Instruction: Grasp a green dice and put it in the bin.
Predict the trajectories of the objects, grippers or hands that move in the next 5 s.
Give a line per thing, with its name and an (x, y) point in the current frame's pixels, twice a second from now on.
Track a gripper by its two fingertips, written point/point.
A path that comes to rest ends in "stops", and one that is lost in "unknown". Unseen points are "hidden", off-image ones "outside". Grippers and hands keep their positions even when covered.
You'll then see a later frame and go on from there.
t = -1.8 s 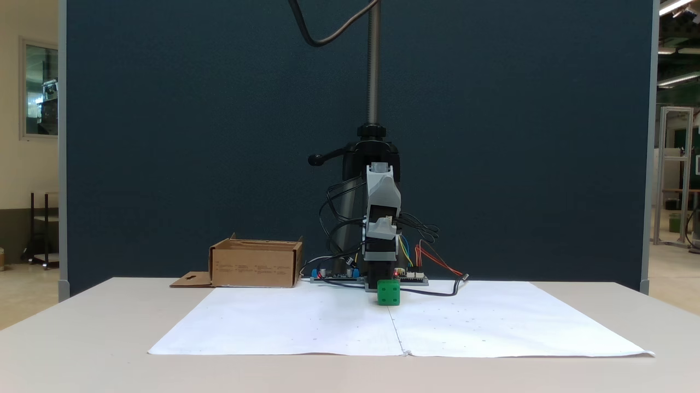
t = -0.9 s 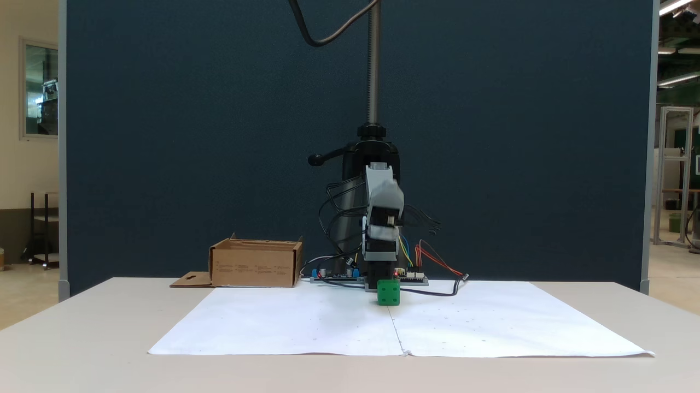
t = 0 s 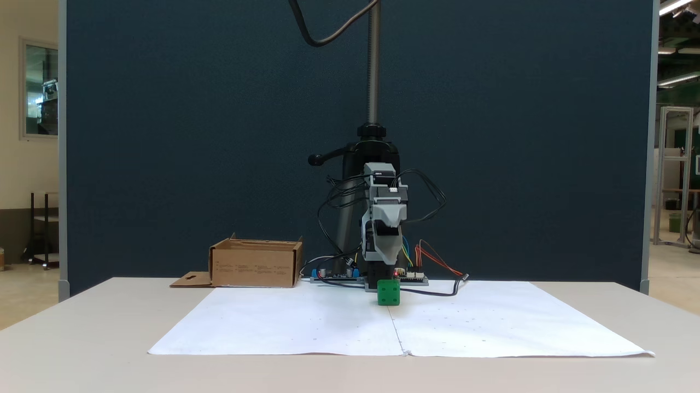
robot gripper: (389, 262)/(387, 264) (386, 214)/(385, 242) (383, 202)/(383, 229) (377, 206)/(380, 226) (375, 233)/(379, 241) (377, 254)/(380, 256) (378, 264)/(381, 264) (380, 268)/(383, 268) (382, 269)/(385, 270) (383, 273)/(386, 273) (383, 283)/(387, 281)

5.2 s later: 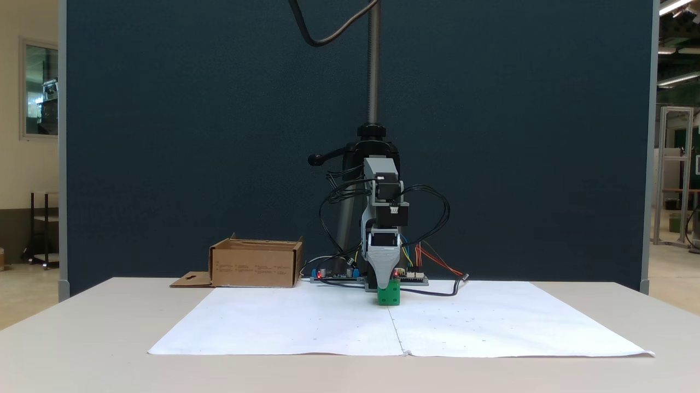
green dice: (388, 293) (388, 293) (388, 293) (388, 293) (386, 292) (350, 258) (295, 214) (263, 221) (258, 236) hidden hidden
robot gripper: (383, 287)/(387, 284) (383, 291)/(387, 288) (384, 299)/(388, 294) (385, 305)/(388, 299) (382, 304)/(385, 298) (340, 266)/(353, 265) (278, 217)/(304, 222) (247, 222)/(275, 229) (240, 229)/(270, 236) (248, 200)/(274, 220) (341, 181)/(351, 210)

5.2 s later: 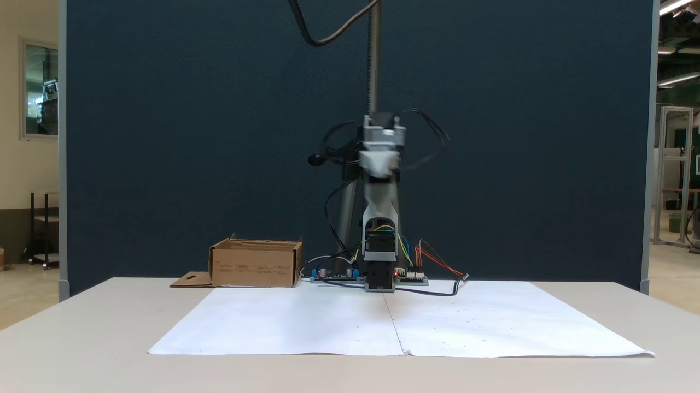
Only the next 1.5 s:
robot gripper: (378, 174)/(382, 206) (392, 215)/(389, 251) (388, 245)/(386, 263) (384, 275)/(382, 275)

